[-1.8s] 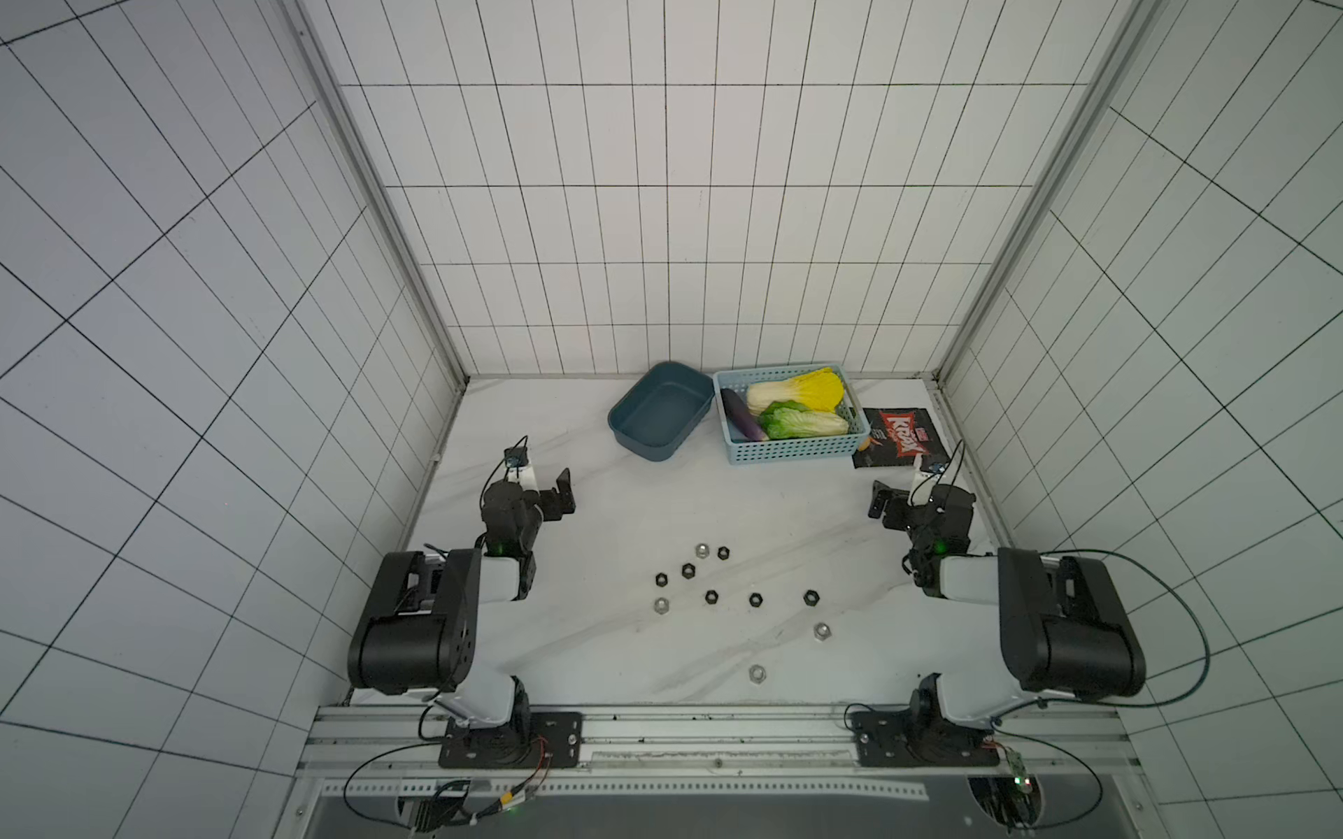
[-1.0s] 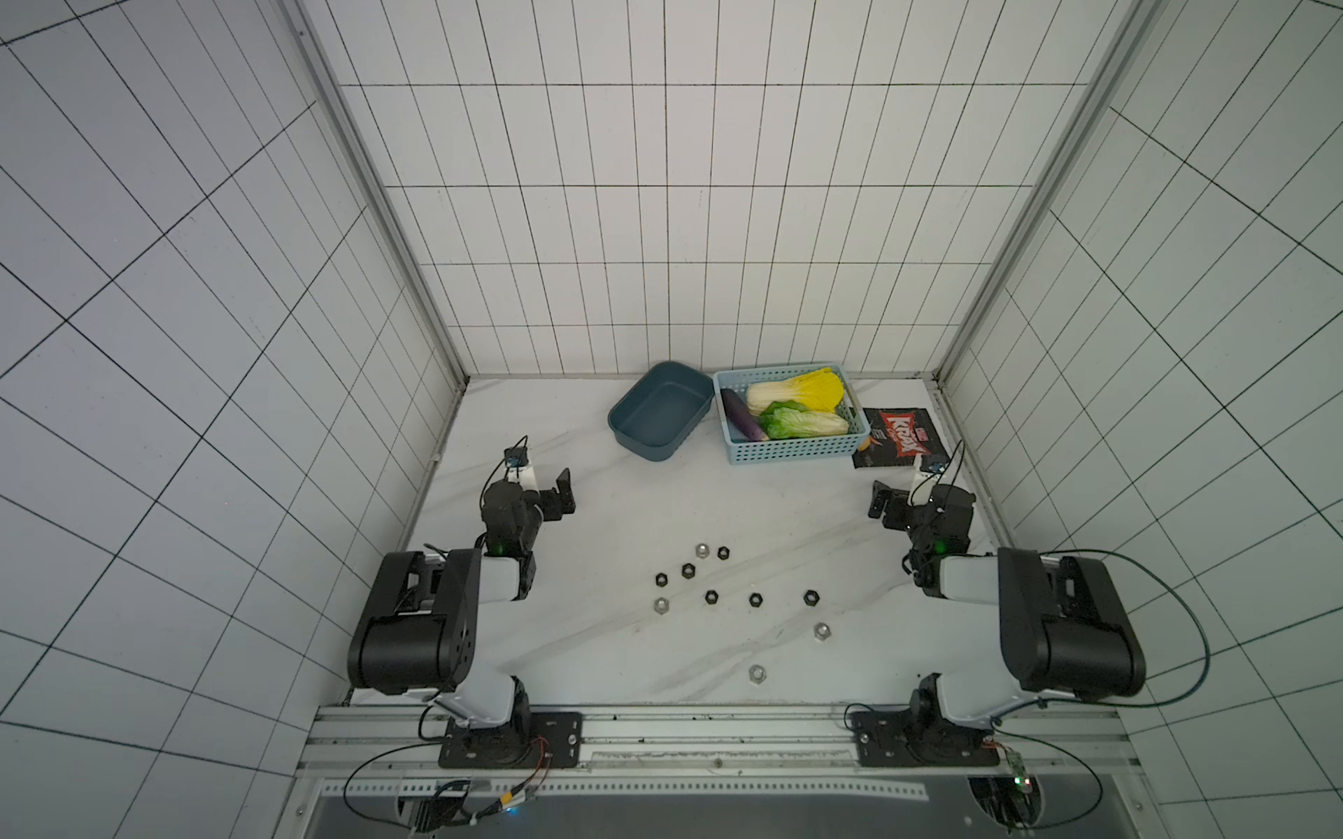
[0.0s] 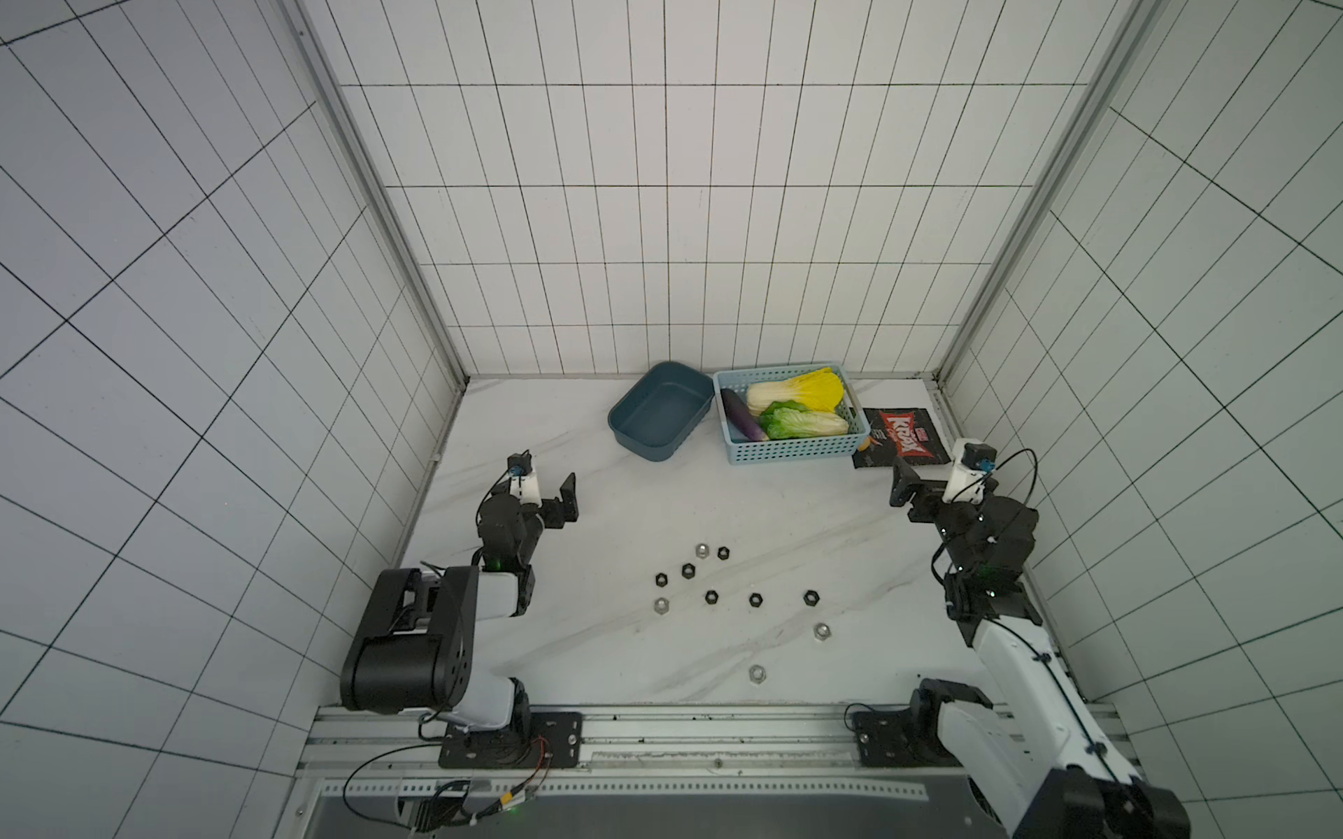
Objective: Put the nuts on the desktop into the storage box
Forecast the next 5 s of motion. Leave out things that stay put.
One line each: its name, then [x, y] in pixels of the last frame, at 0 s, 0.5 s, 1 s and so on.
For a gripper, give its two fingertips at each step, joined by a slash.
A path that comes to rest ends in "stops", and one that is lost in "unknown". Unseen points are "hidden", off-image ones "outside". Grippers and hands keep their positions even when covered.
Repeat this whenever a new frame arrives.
dark teal storage box: [661, 409] [661, 409] [661, 409] [661, 409] [663, 409] [639, 433] [614, 453] [606, 468] [611, 478] [615, 482] [644, 491]
robot's left gripper: [523, 475]/[571, 476] [531, 438]/[579, 442] [575, 414]/[622, 418] [585, 421]/[628, 414] [599, 440]/[626, 431] [568, 457]/[588, 449] [543, 472]/[557, 468] [541, 490]/[555, 489] [544, 495]/[558, 495] [549, 495]/[562, 495] [579, 491]/[592, 494]
robot's right gripper: [897, 457]/[954, 461] [885, 481]/[940, 481] [841, 498]/[890, 489] [827, 520]/[877, 509] [820, 536]/[868, 526] [810, 538]/[856, 526] [811, 520]/[861, 514] [868, 495]/[925, 511] [868, 513]/[921, 533] [839, 530]/[891, 541] [825, 539]/[876, 546]

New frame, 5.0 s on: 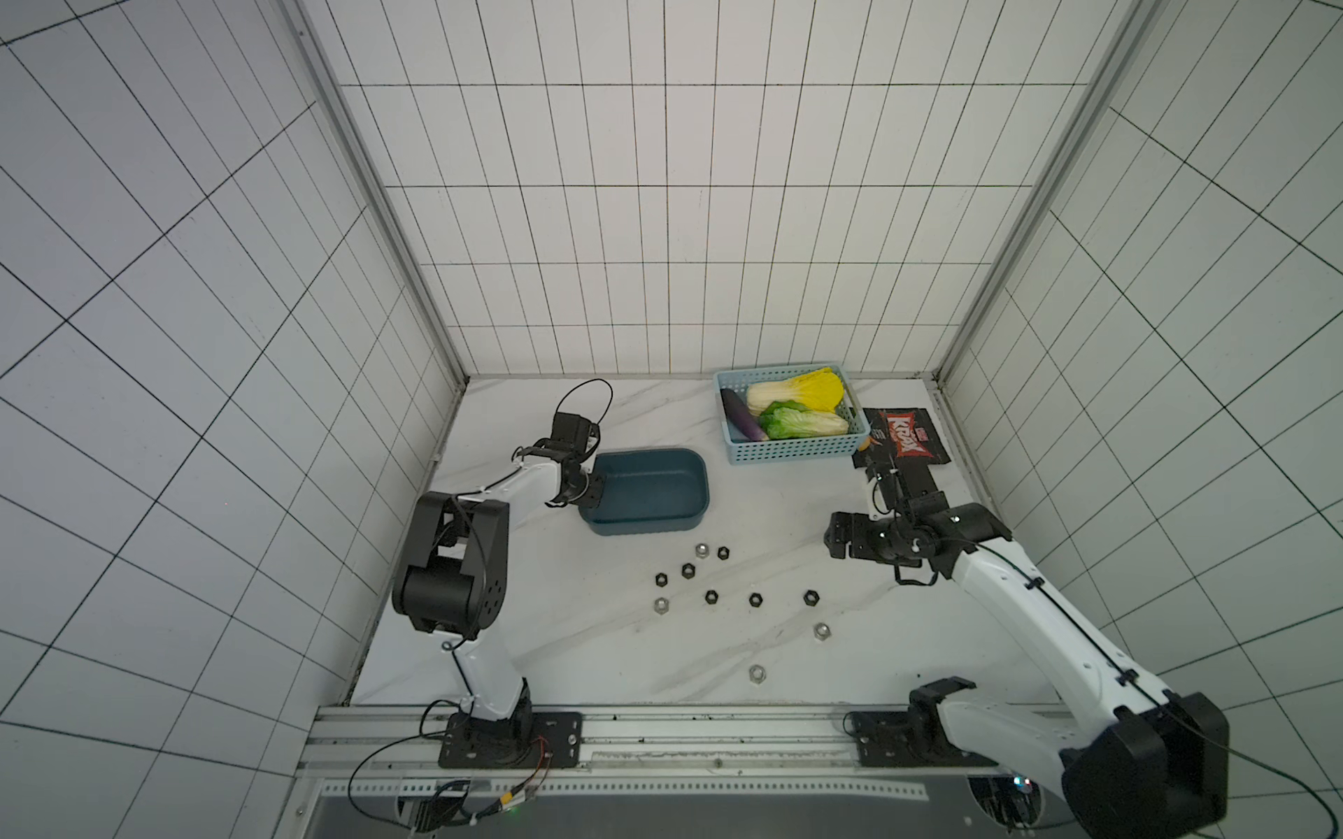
dark teal storage box: [644, 491] [653, 491] [667, 497] [681, 503] [693, 513] stops
robot's left gripper: [579, 491]/[592, 494] [590, 493]/[606, 497] [606, 500]/[622, 506] [616, 504]/[631, 510] [632, 513]/[647, 521] [630, 516]/[655, 530] [624, 490]/[663, 509] [588, 485]/[628, 498] [578, 516]/[614, 526] stops
robot's right gripper: [825, 539]/[876, 546] [803, 550]/[852, 554] [808, 580]/[850, 589] [796, 588]/[825, 595] [802, 592]/[825, 599] [806, 593]/[822, 597] [808, 583]/[822, 586] [770, 517]/[784, 519] [729, 503]/[742, 503] [731, 496]/[743, 495] [739, 503]/[751, 502]

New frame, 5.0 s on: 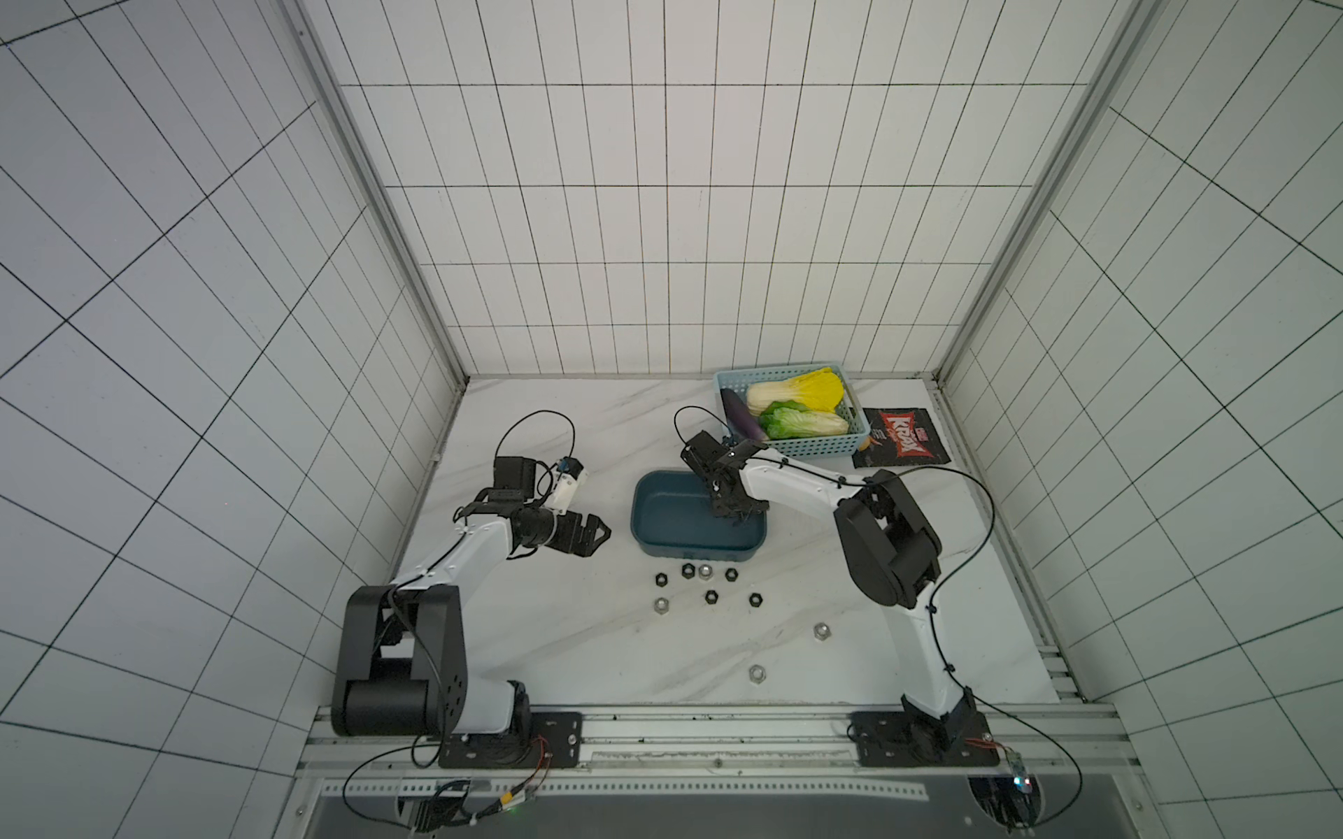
robot's right gripper: [739, 503]/[751, 502] [738, 502]/[750, 501] [730, 500]/[749, 498] [752, 492]/[775, 492] [813, 580]/[844, 584] [811, 630]/[844, 634] [813, 633]/[834, 636] [819, 630]/[834, 632] [773, 534]/[787, 535] [721, 497]/[734, 497] [722, 504]/[734, 503]

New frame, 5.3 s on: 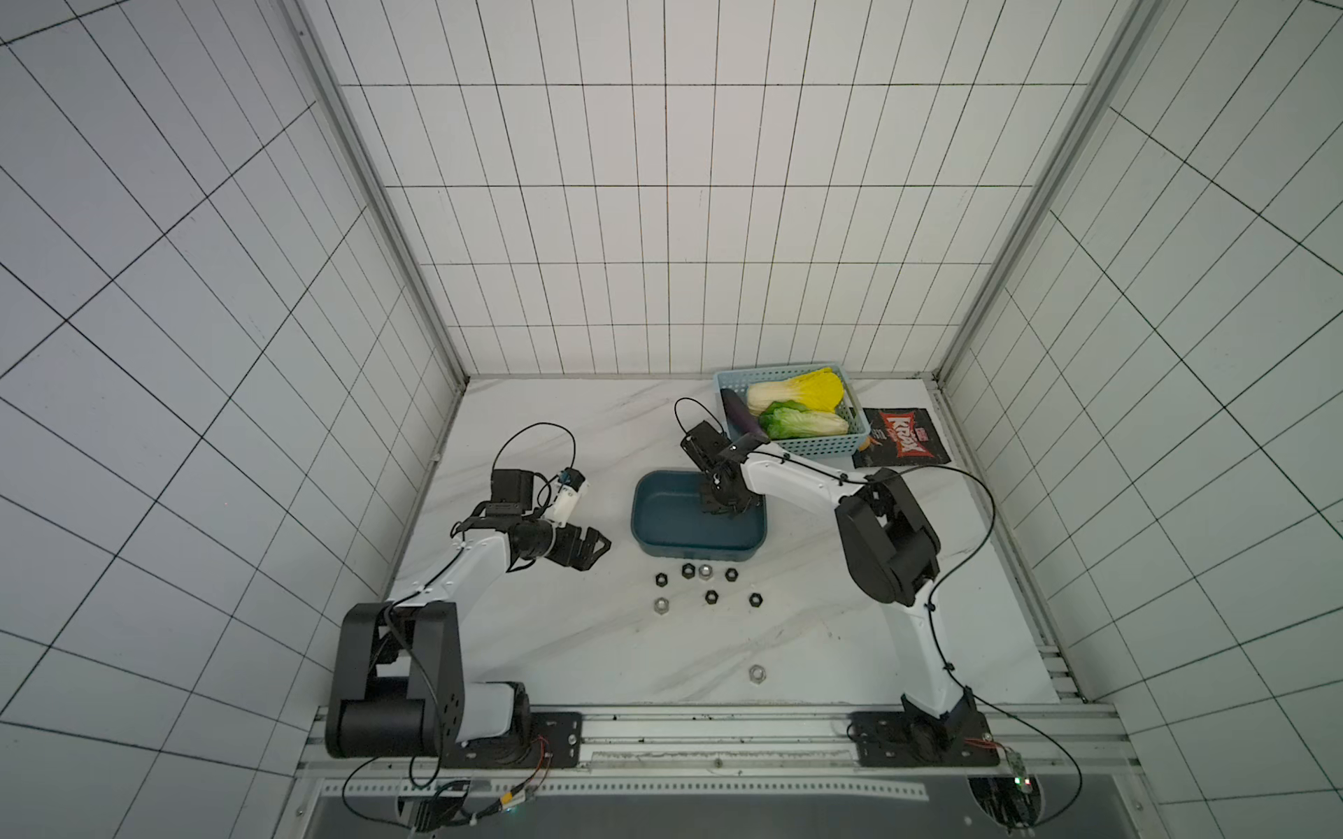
robot's left gripper: [570, 530]/[608, 545] [570, 530]/[608, 546] [570, 530]/[608, 546] [572, 524]/[609, 542] [604, 528]/[635, 565] [643, 572]/[659, 622] [654, 587]/[666, 629] [659, 597]/[666, 625] [662, 601]/[665, 616] [661, 599]/[664, 612] [674, 564]/[678, 578]
robot's right gripper: [721, 502]/[733, 500] [717, 500]/[736, 498] [715, 478]/[738, 476] [726, 518]/[779, 507] [741, 588]/[788, 560] [751, 628]/[792, 593] [754, 655]/[785, 610] [750, 656]/[781, 612] [750, 654]/[782, 609] [750, 654]/[782, 609] [750, 641]/[784, 596]

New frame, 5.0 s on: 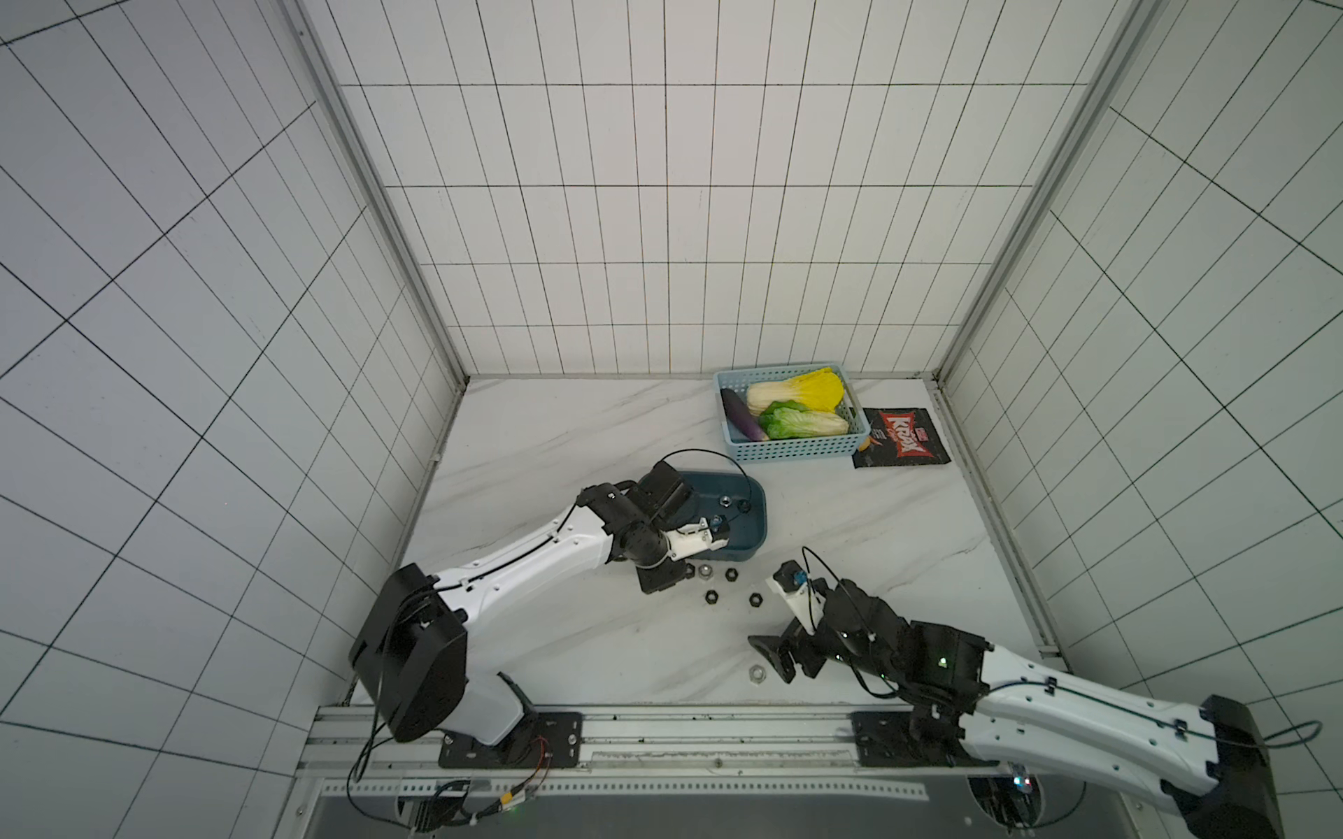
robot's left gripper: [674, 564]/[678, 578] [675, 496]/[681, 507] [667, 485]/[674, 494] [667, 490]/[674, 498] [665, 492]/[673, 500] [664, 491]/[674, 501] [666, 477]/[678, 490] [650, 470]/[676, 497] [607, 499]/[643, 530] [601, 507]/[637, 538] [602, 509]/[637, 540]
robot's right gripper: [750, 641]/[784, 596] [755, 580]/[805, 550] [738, 560]/[792, 538] [727, 564]/[780, 542] [726, 566]/[778, 543] [725, 566]/[778, 543] [736, 577]/[788, 552] [753, 583]/[804, 566] [749, 597]/[788, 587] [745, 596]/[770, 589] [747, 602]/[763, 598]

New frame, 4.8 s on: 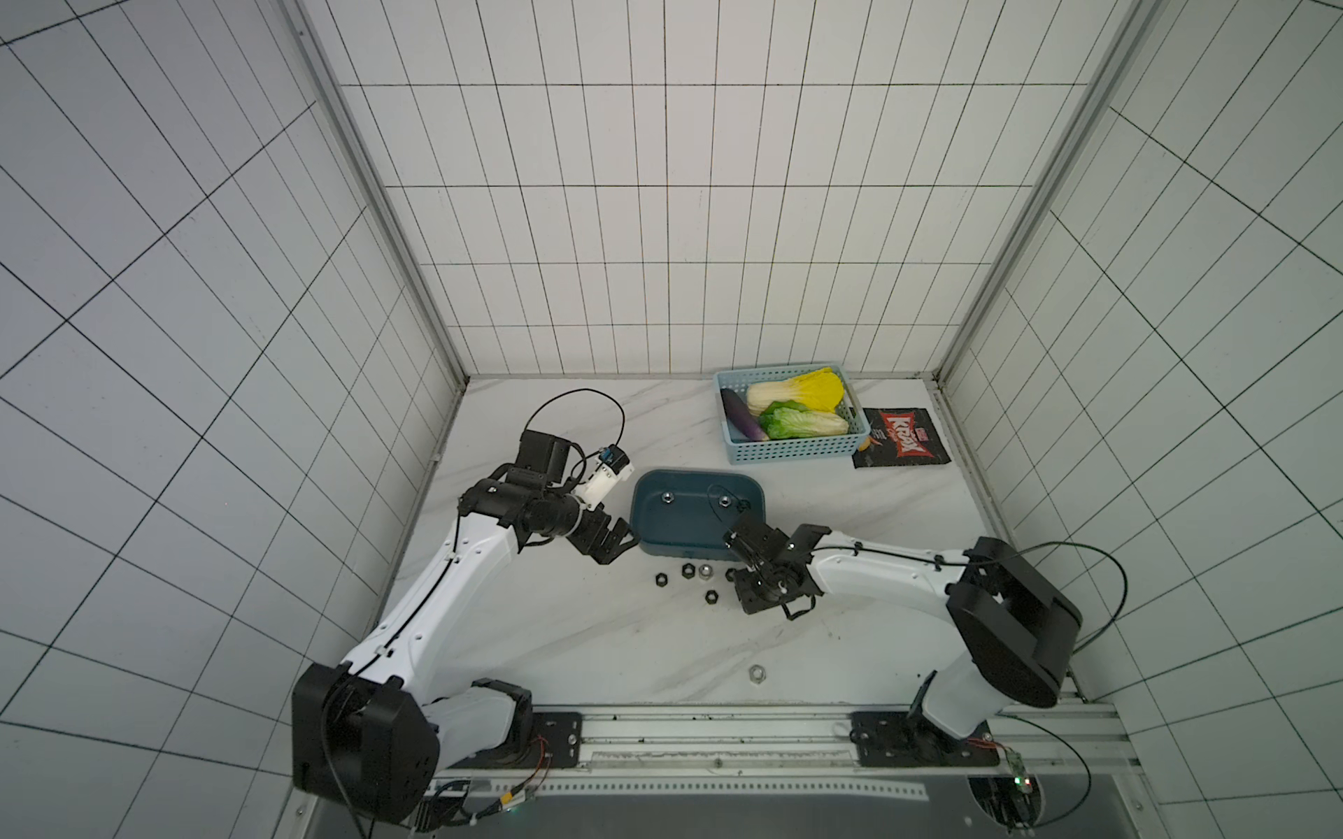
robot's left gripper: [602, 508]/[637, 539] [603, 511]/[637, 542] [603, 510]/[637, 542] [606, 512]/[638, 545] [611, 516]/[641, 551] [631, 499]/[658, 538] [648, 490]/[667, 533] [646, 492]/[666, 535] [640, 494]/[661, 536] [637, 495]/[659, 537] [635, 504]/[655, 547]
robot's right gripper: [744, 598]/[763, 593] [750, 604]/[765, 599] [749, 601]/[764, 597] [754, 595]/[765, 592] [746, 561]/[758, 558] [729, 523]/[741, 519] [715, 497]/[726, 494] [700, 493]/[710, 491] [704, 495]/[714, 493] [701, 496]/[719, 492] [697, 480]/[717, 478]

